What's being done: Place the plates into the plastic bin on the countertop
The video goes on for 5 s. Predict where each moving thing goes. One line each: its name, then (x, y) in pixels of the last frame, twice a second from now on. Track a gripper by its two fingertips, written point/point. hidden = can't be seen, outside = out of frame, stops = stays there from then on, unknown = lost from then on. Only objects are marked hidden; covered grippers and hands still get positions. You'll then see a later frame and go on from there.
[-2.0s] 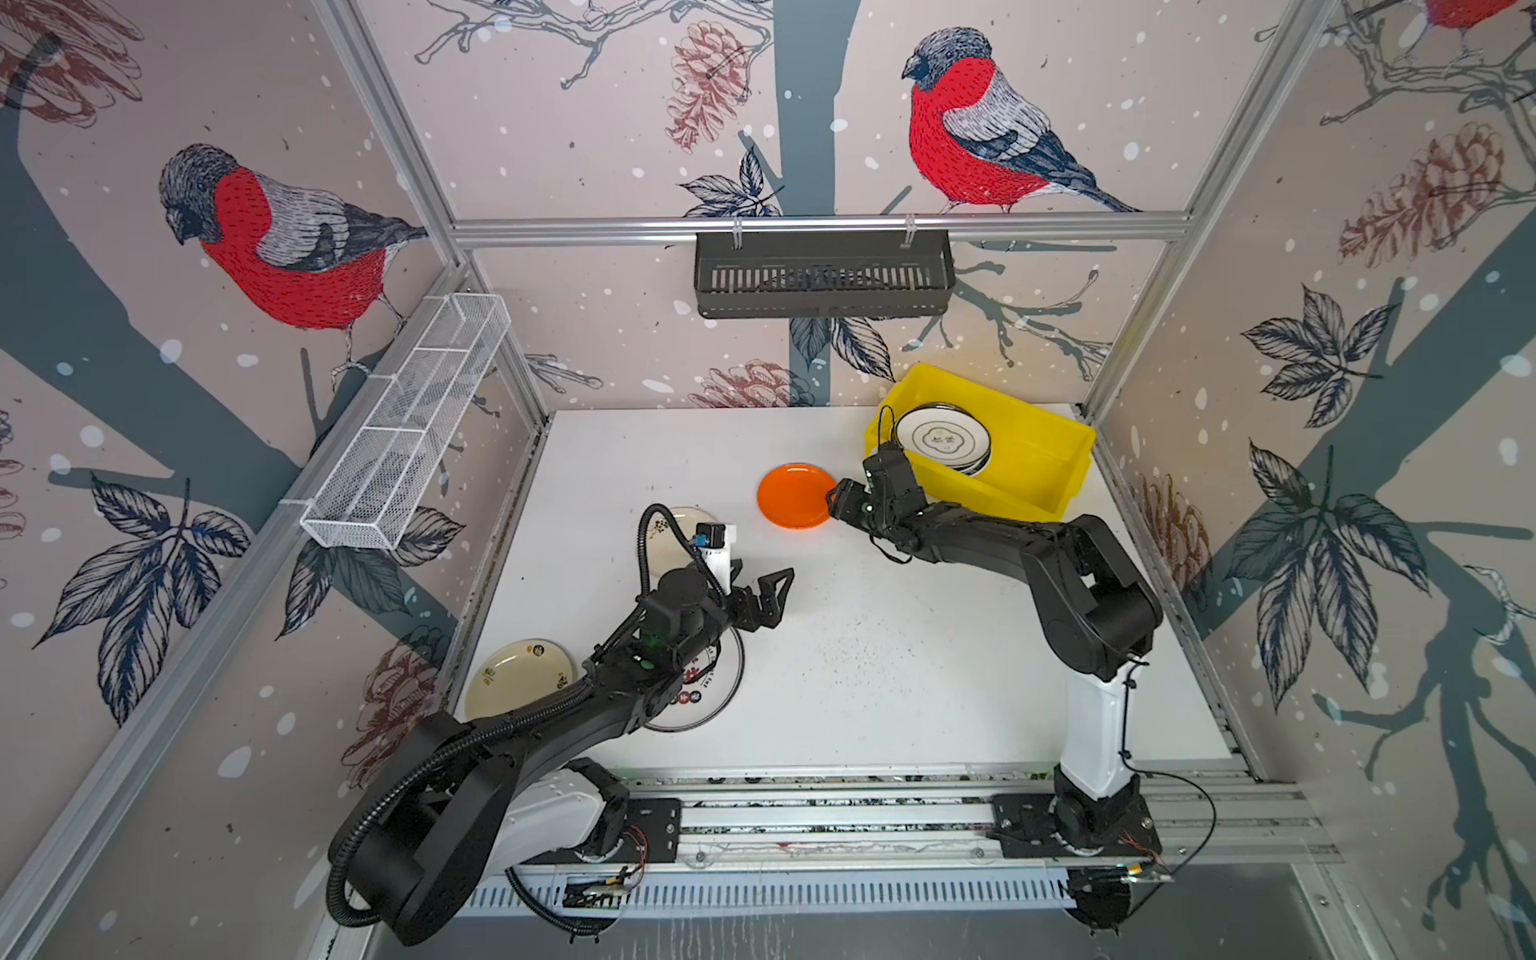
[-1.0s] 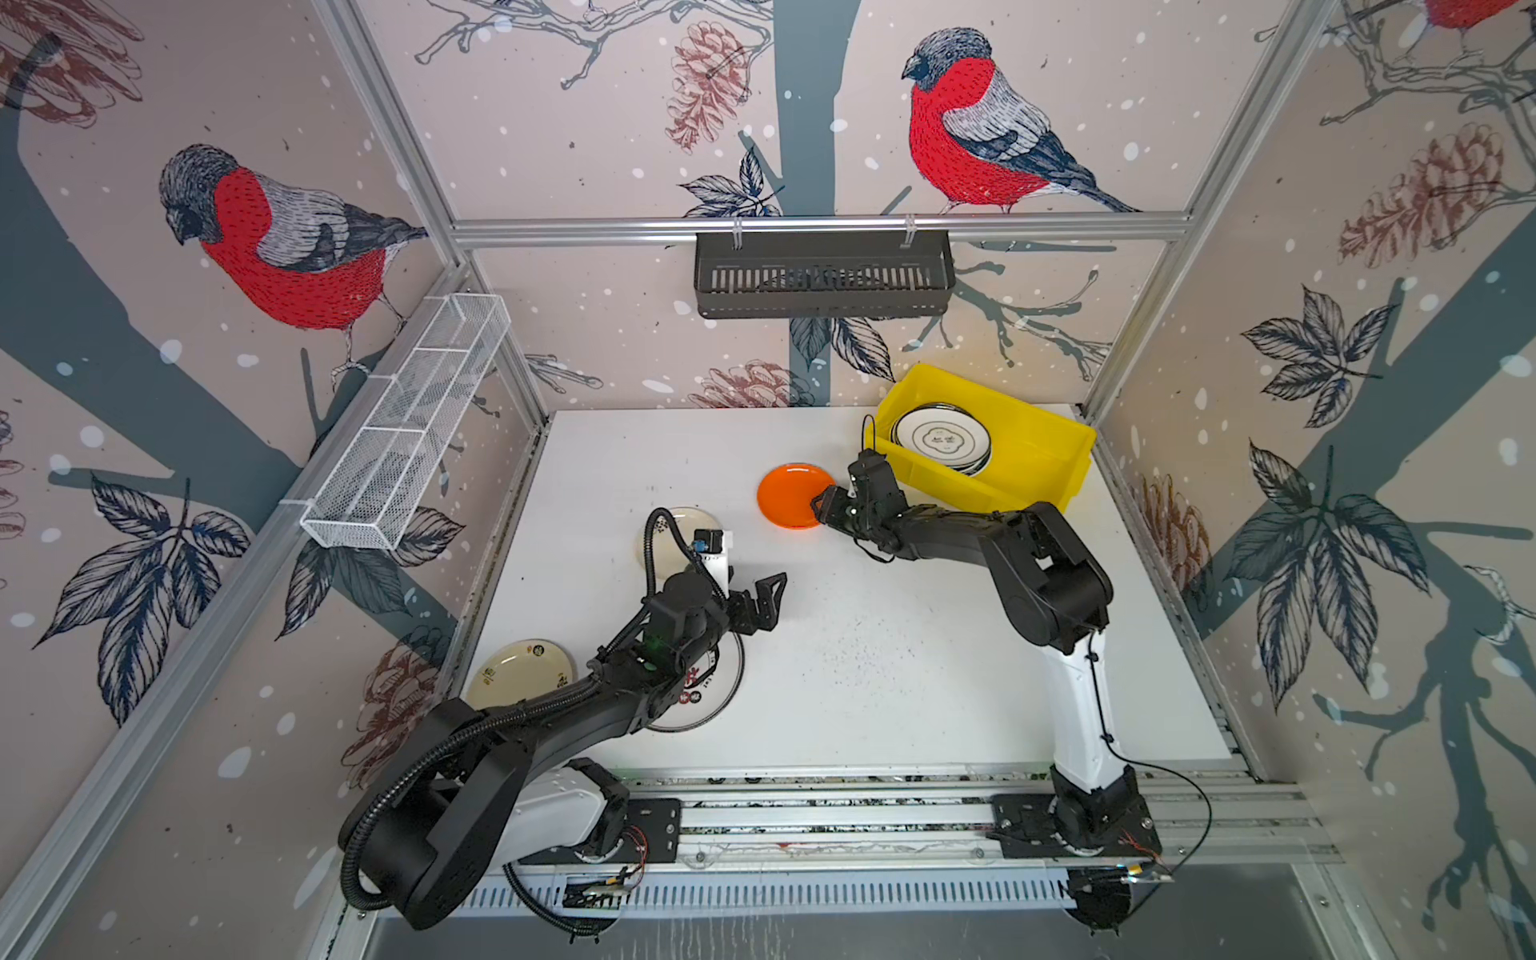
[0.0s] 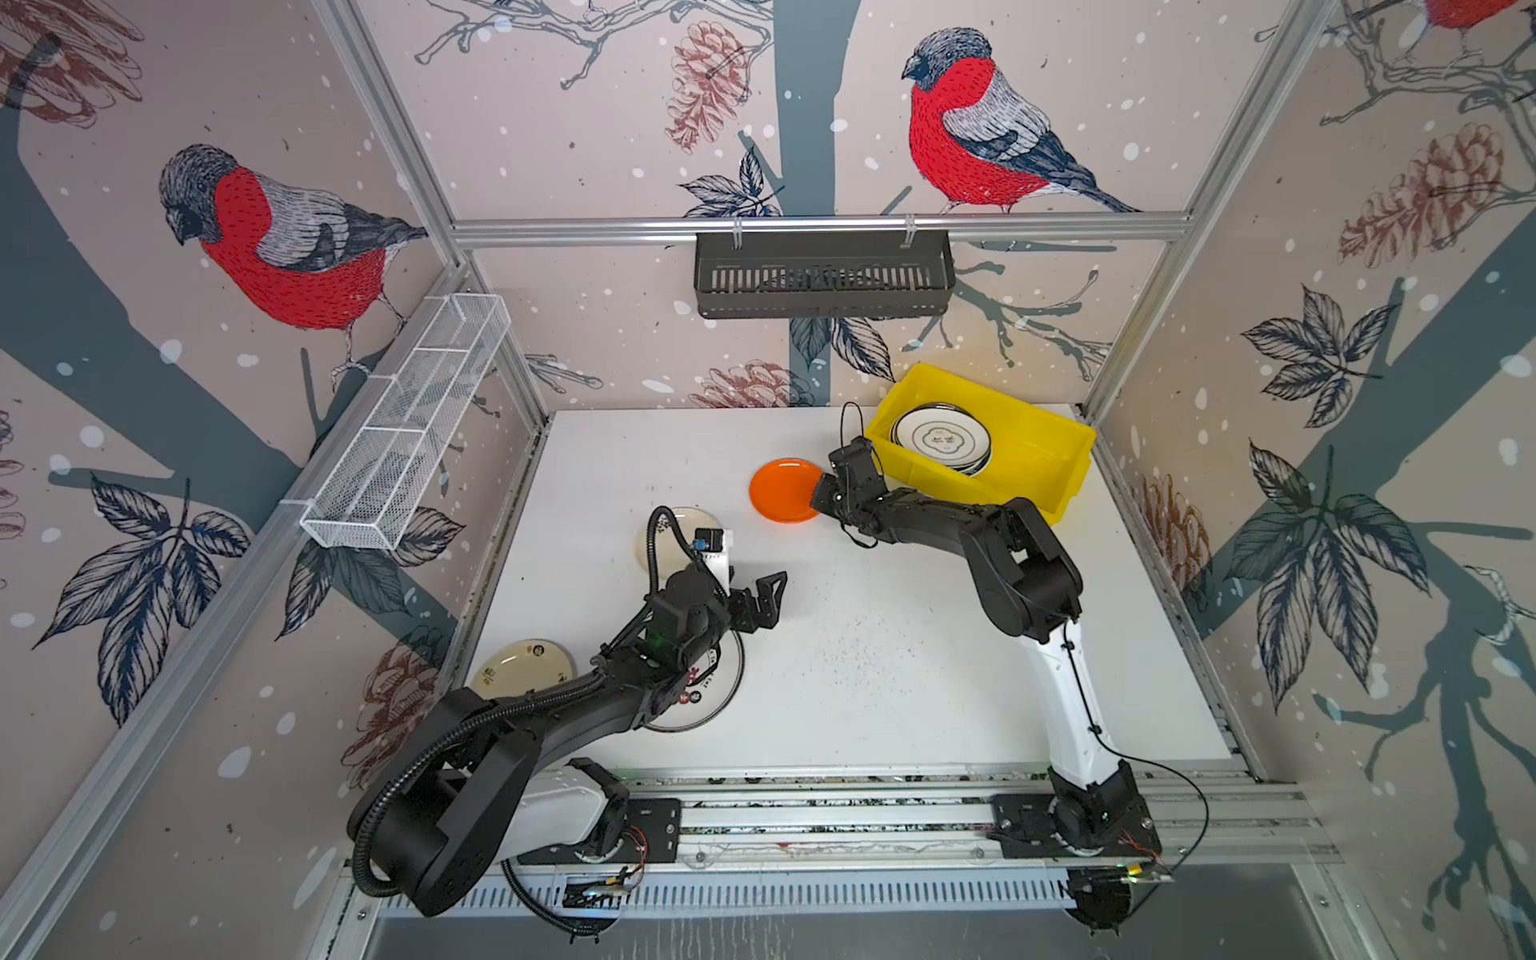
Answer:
orange plate: (787, 490) (787, 490) (787, 490) (795, 501) (809, 509) (840, 488) (879, 451) (919, 413) (929, 423) (938, 430) (941, 430)
robot's right gripper: (814, 492)/(826, 498) (818, 493)/(826, 496) (821, 495)/(824, 496) (828, 505)/(831, 506) (847, 516)/(849, 517) (866, 499)/(869, 501) (919, 474)/(921, 477) (958, 419)/(960, 421) (969, 419)/(971, 421) (971, 429)/(976, 433) (931, 401)/(982, 422)

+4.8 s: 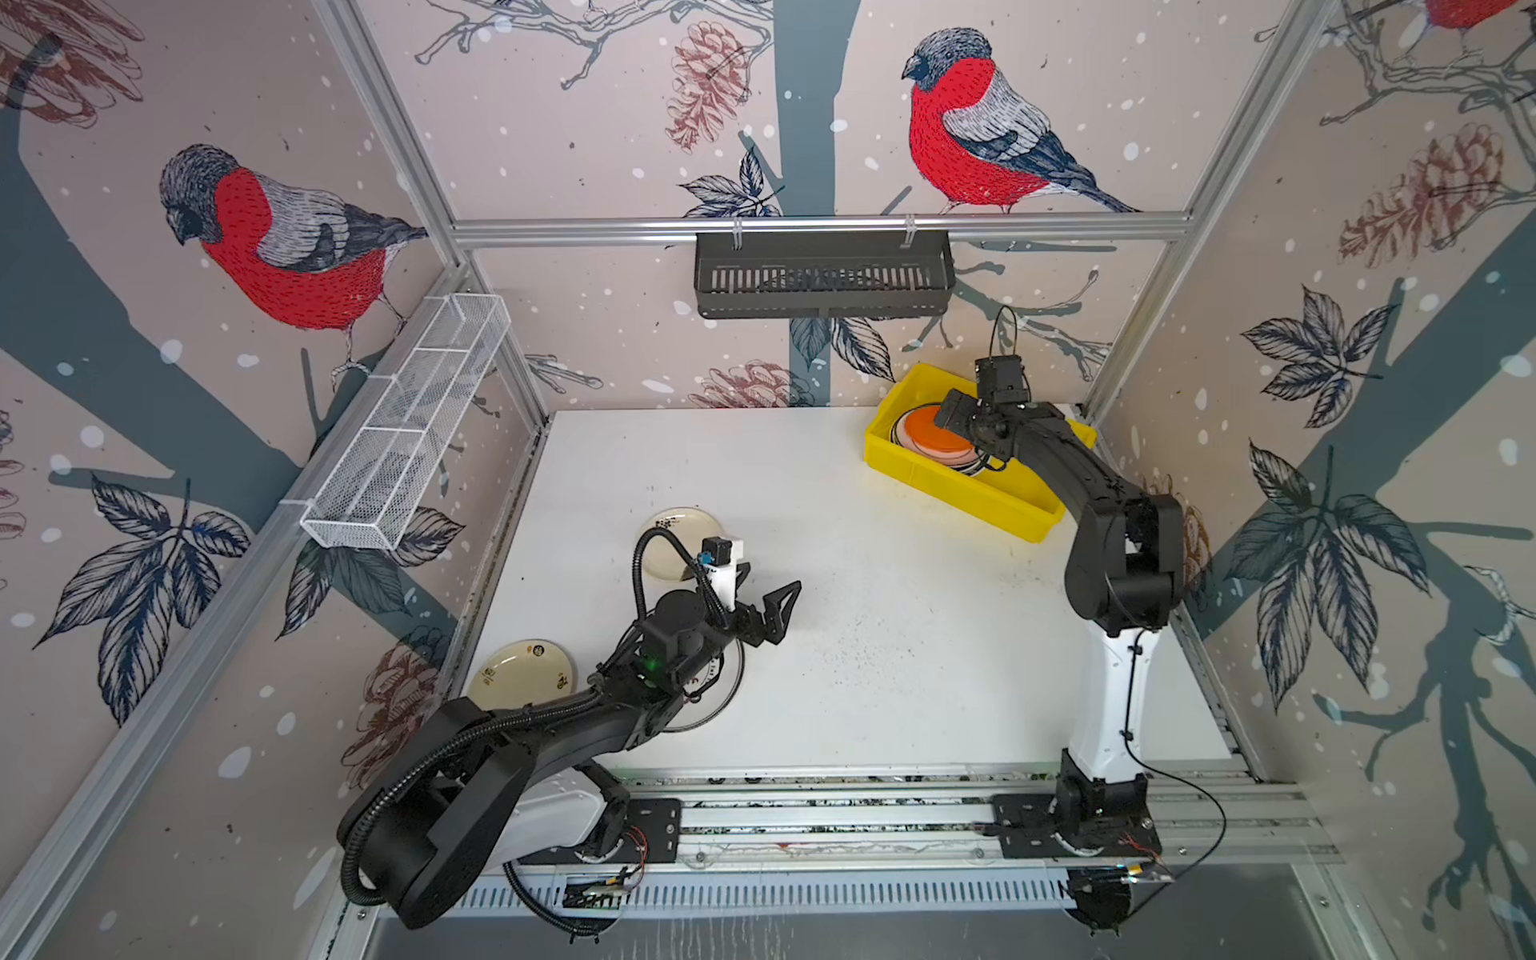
white plate with red characters: (684, 670) (684, 670) (684, 670) (684, 670) (684, 670) (683, 668) (683, 669) (690, 669) (722, 645) (780, 614) (834, 595)
robot's left gripper: (751, 566)/(799, 585) (745, 564)/(794, 581) (727, 566)/(780, 574) (689, 603)/(743, 593) (669, 620)/(723, 606) (678, 630)/(732, 618) (678, 628)/(731, 616) (677, 629)/(730, 618) (677, 629)/(731, 619) (681, 630)/(735, 621) (717, 612)/(769, 615)
robot's right gripper: (942, 412)/(988, 436) (924, 441)/(979, 460) (877, 537)/(924, 549) (792, 621)/(831, 620) (734, 651)/(757, 649) (722, 654)/(739, 652) (729, 655)/(735, 654) (735, 648)/(738, 648) (768, 628)/(772, 629) (830, 604)/(833, 605) (889, 599)/(892, 600)

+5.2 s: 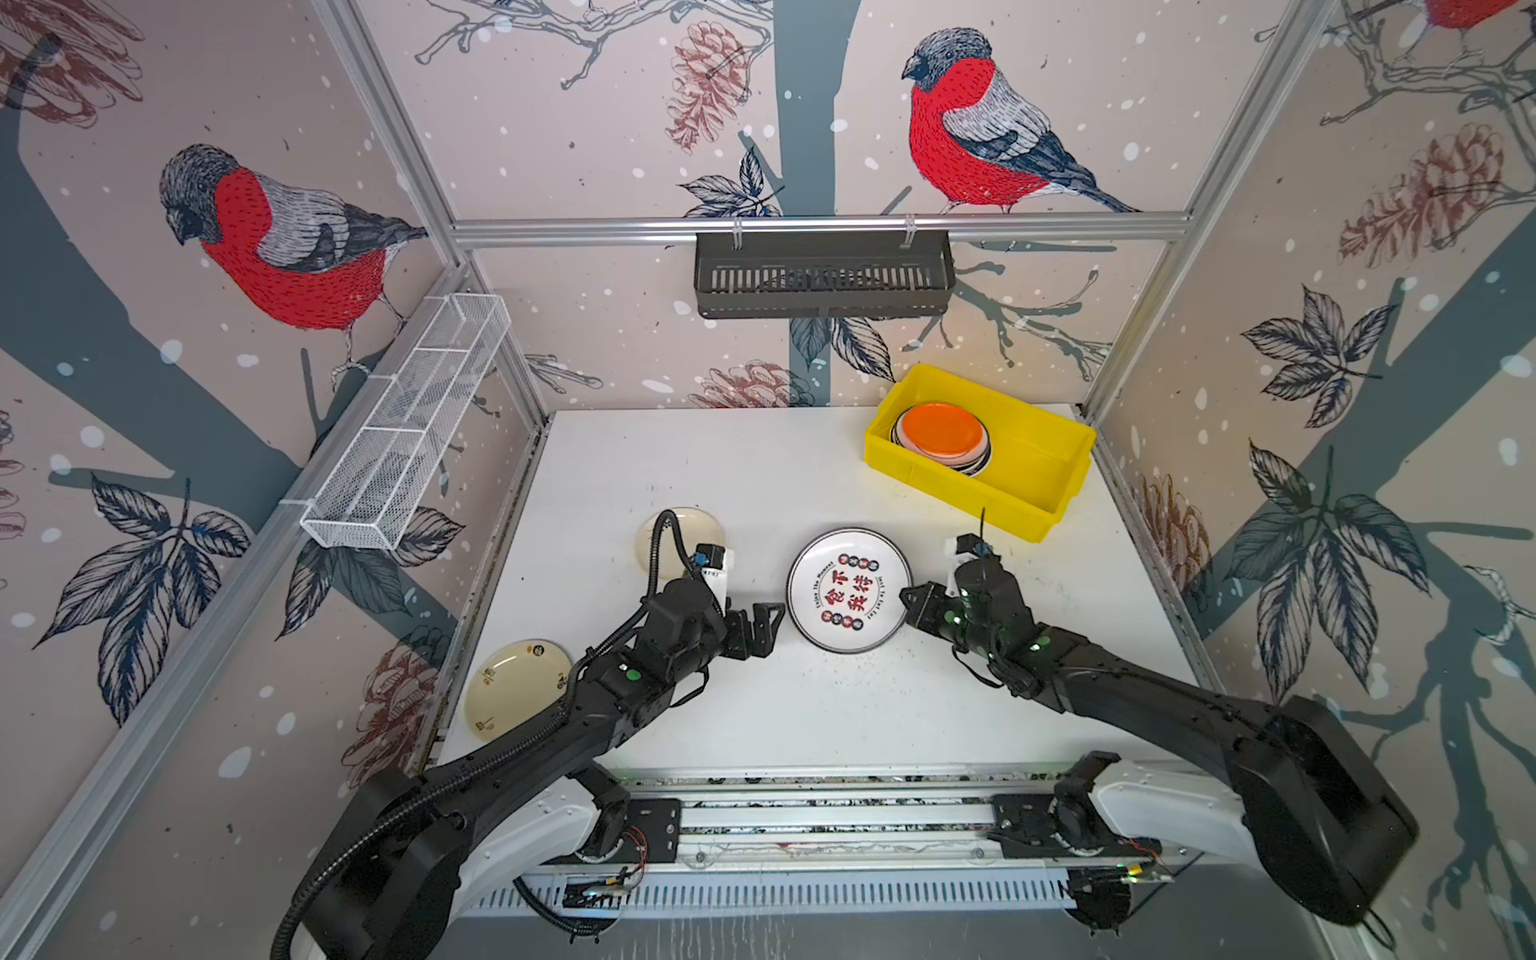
white plate with red characters: (850, 590) (897, 554) (942, 499) (954, 447) (958, 396) (942, 417) stops
robot's left gripper: (732, 601)/(783, 608) (756, 590)/(804, 611) (763, 598)/(807, 625) (764, 595)/(808, 624) (766, 596)/(809, 625) (764, 592)/(808, 621) (763, 592)/(808, 621) (761, 591)/(806, 619) (732, 583)/(785, 597) (704, 576)/(759, 570) (687, 594)/(740, 583)
robot's right gripper: (902, 593)/(905, 594) (950, 568)/(953, 570) (995, 517)/(997, 519) (1015, 467)/(1017, 470) (1000, 410)/(1002, 412) (982, 428)/(984, 430) (985, 438)/(987, 441) (966, 422)/(1001, 454) (956, 441)/(1000, 469) (805, 526)/(839, 536) (732, 540)/(749, 545)

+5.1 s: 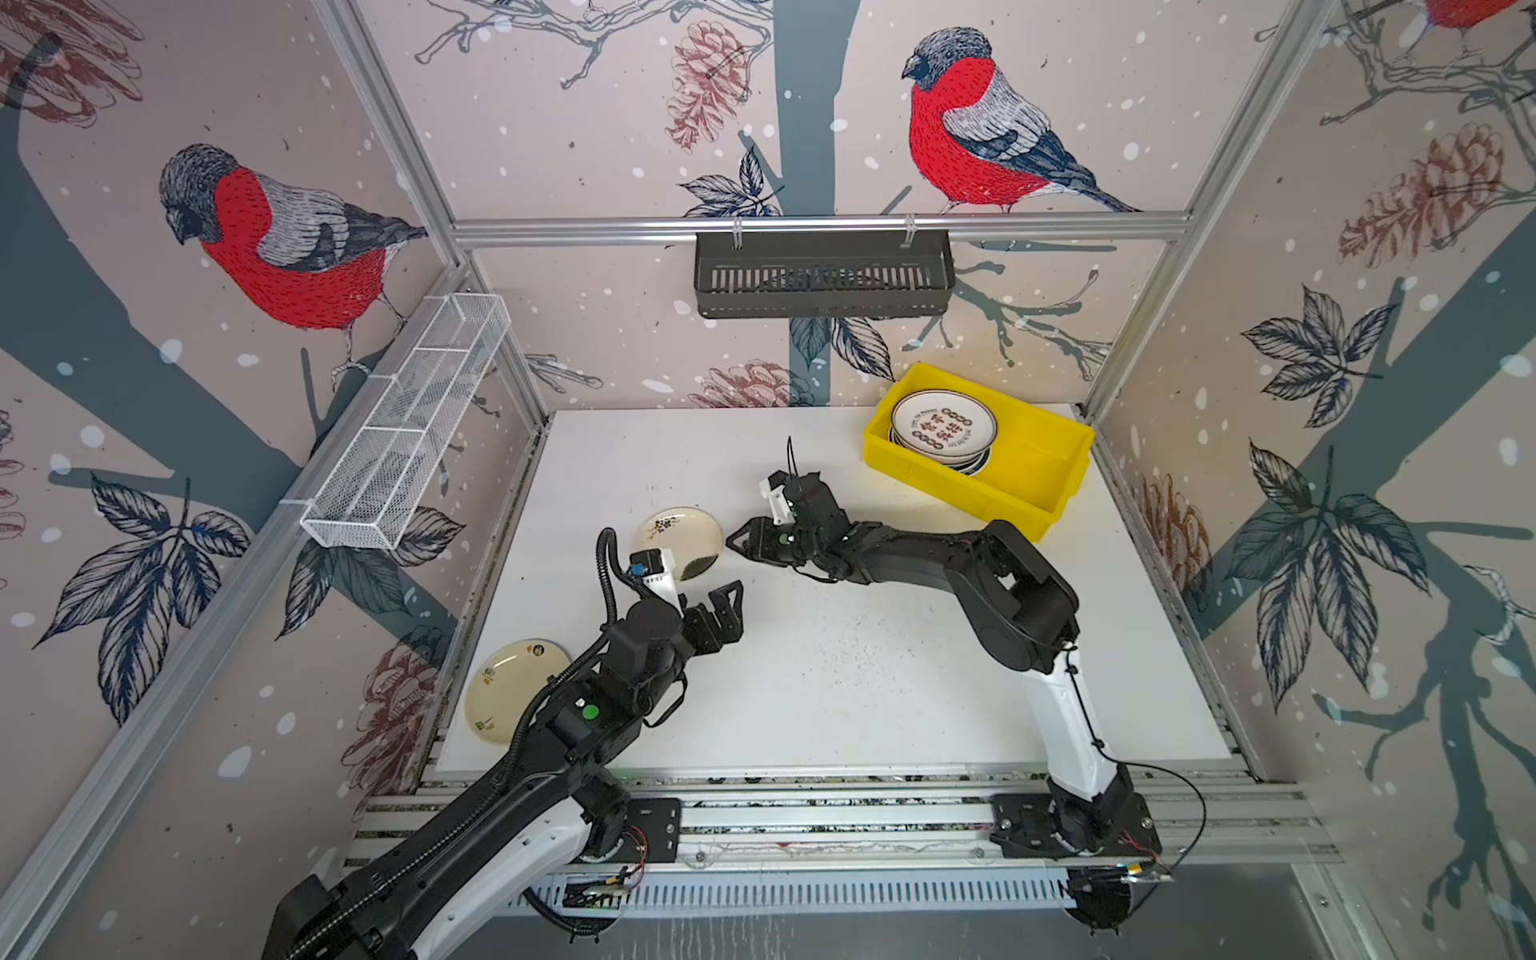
cream plate with dark patch: (679, 542) (679, 542) (674, 542) (674, 550) (703, 550) (743, 549) (807, 513) (891, 460) (943, 435) (946, 425) (943, 420)
robot's left gripper: (686, 596)/(739, 585) (684, 602)/(737, 591) (679, 603)/(732, 591) (675, 607)/(728, 595) (675, 608)/(729, 597) (677, 610)/(731, 599) (709, 604)/(759, 598) (721, 598)/(771, 597) (709, 601)/(762, 598) (708, 590)/(763, 587) (661, 583)/(724, 568)
robot's right gripper: (725, 542)/(741, 546) (703, 552)/(719, 555) (701, 548)/(713, 550) (713, 543)/(717, 544) (740, 541)/(742, 542) (782, 537)/(785, 538) (833, 516)/(836, 517) (947, 455)/(950, 457) (976, 447)/(978, 449) (978, 416)/(992, 434) (928, 412)/(966, 435)

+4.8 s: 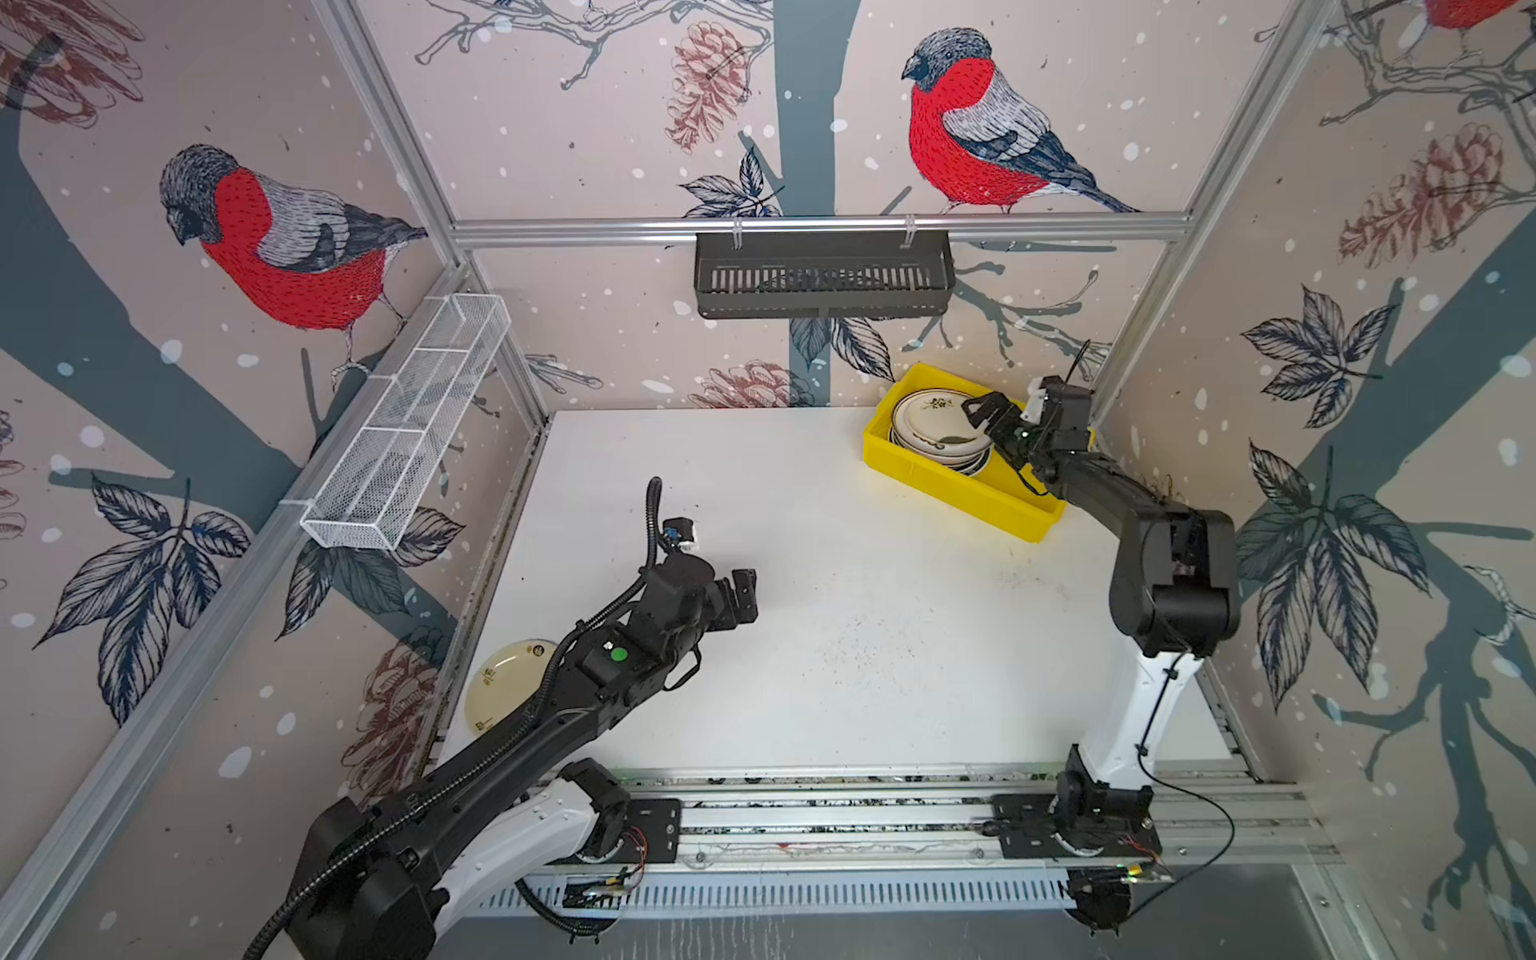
beige plate with small motifs: (518, 689) (518, 689) (518, 689) (519, 688) (522, 686) (533, 678) (567, 654) (609, 627) (641, 612) (665, 601) (667, 600)
robot's left gripper: (694, 581)/(753, 574) (616, 624)/(678, 597) (567, 671)/(623, 629) (554, 675)/(604, 629) (556, 663)/(607, 621) (573, 658)/(622, 617) (605, 634)/(654, 600) (653, 616)/(703, 590) (742, 590)/(795, 579) (698, 569)/(753, 549) (597, 605)/(647, 570)
robot's right gripper: (962, 403)/(991, 433) (877, 500)/(919, 508) (905, 544)/(945, 544) (917, 557)/(960, 553) (923, 559)/(969, 556) (932, 558)/(979, 558) (941, 560)/(988, 564) (941, 564)/(986, 571) (941, 565)/(986, 573) (943, 572)/(987, 580) (947, 578)/(992, 585)

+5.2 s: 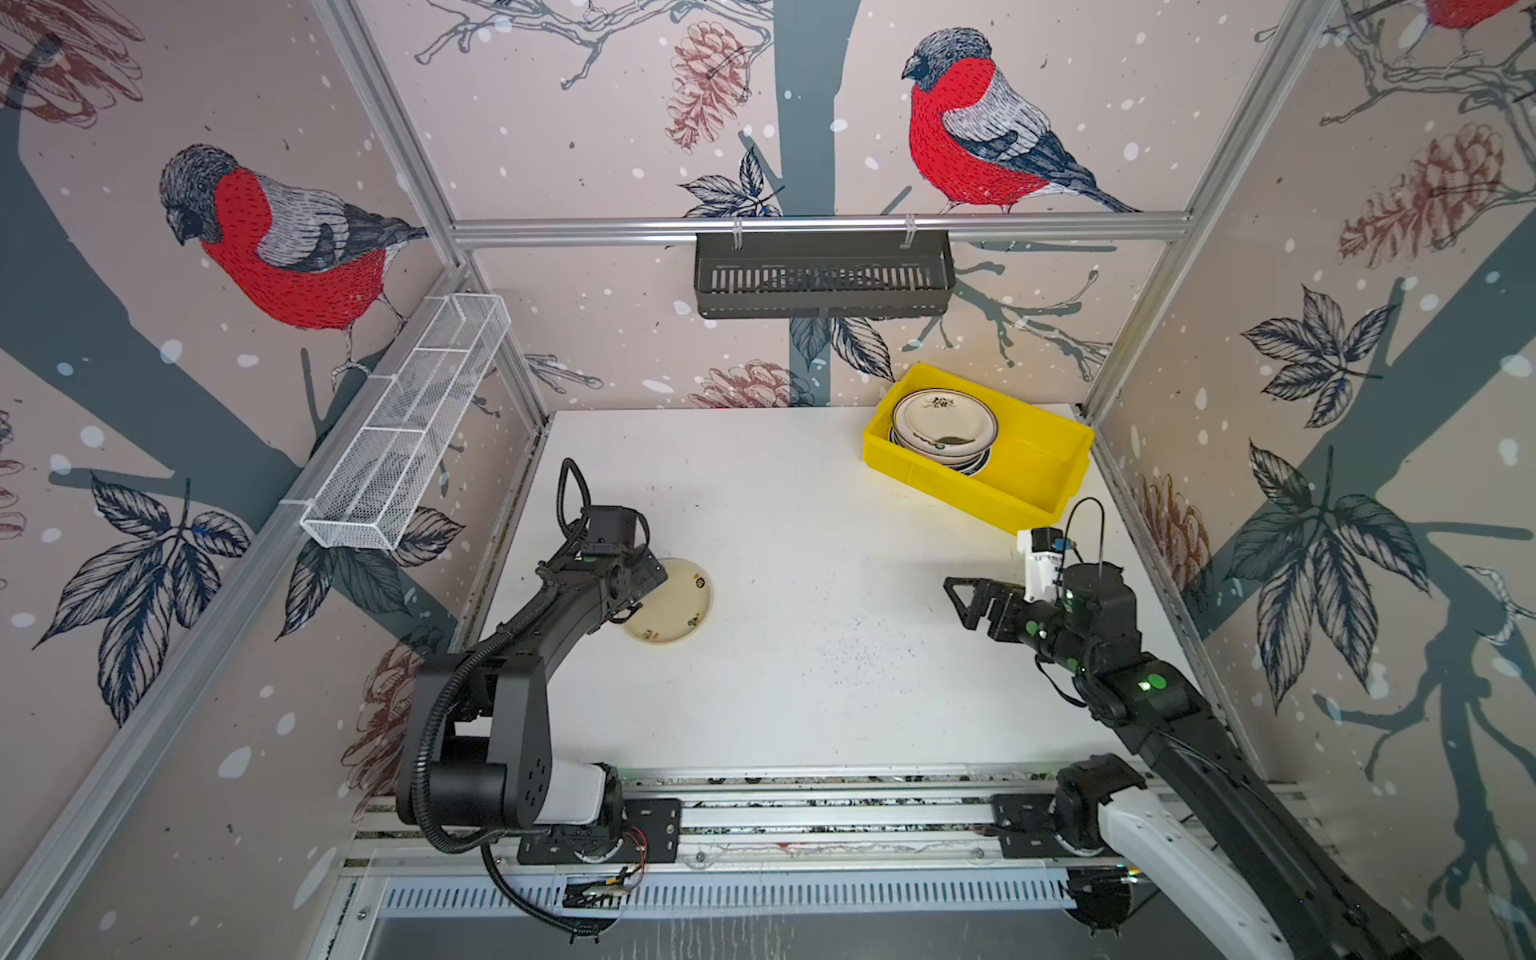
beige plate with small motifs: (667, 600) (679, 594) (720, 582) (752, 573) (771, 572) (785, 574) (825, 549) (879, 536) (914, 542) stops
robot's left gripper: (597, 608)/(646, 573) (625, 615)/(673, 583) (682, 593)/(729, 573) (712, 575)/(742, 564) (734, 574)/(744, 571) (745, 572)/(748, 571) (784, 539)/(787, 538) (835, 527)/(837, 527) (870, 537)/(872, 536) (882, 535)/(884, 535) (879, 538)/(896, 535)
robot's right gripper: (947, 582)/(993, 589) (949, 583)/(995, 590) (948, 590)/(992, 599) (944, 597)/(987, 610) (937, 598)/(978, 612) (934, 602)/(973, 615) (927, 597)/(963, 609) (923, 582)/(954, 591) (937, 571)/(951, 576) stops

